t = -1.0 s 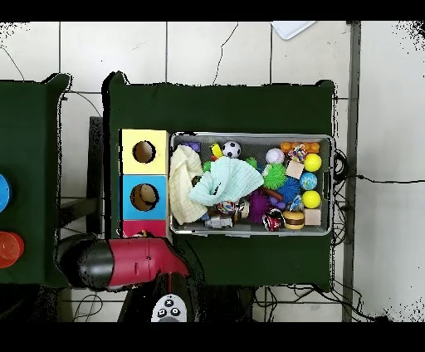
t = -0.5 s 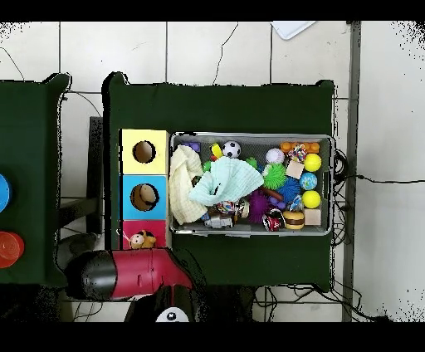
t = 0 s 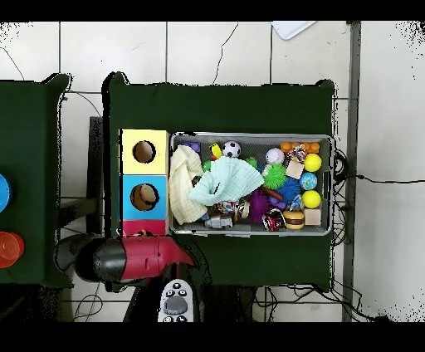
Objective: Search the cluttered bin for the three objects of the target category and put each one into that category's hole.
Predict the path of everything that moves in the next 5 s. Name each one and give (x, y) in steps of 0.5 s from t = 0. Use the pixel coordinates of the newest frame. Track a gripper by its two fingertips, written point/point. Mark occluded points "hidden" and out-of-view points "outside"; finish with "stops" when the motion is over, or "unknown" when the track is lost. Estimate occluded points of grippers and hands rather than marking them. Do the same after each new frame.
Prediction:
robot gripper: (134, 248)/(149, 248) (135, 243)/(149, 243) (135, 243)/(149, 243) (135, 243)/(149, 243) (135, 243)/(149, 243) (135, 242)/(149, 242) (136, 238)/(149, 238) (138, 235)/(151, 235) (137, 235)/(150, 235) (136, 236)/(149, 236) (138, 239)/(151, 239)

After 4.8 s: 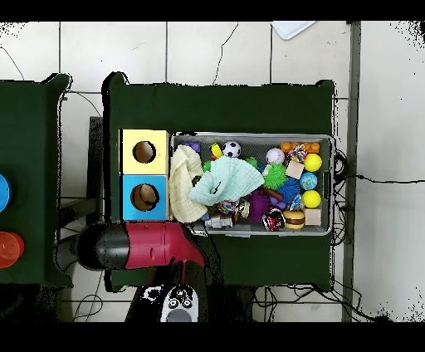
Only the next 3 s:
robot gripper: (136, 238)/(149, 238) (140, 240)/(152, 240) (144, 240)/(155, 240) (145, 241)/(156, 241) (137, 242)/(147, 242) (123, 247)/(134, 247) (118, 249)/(128, 249)

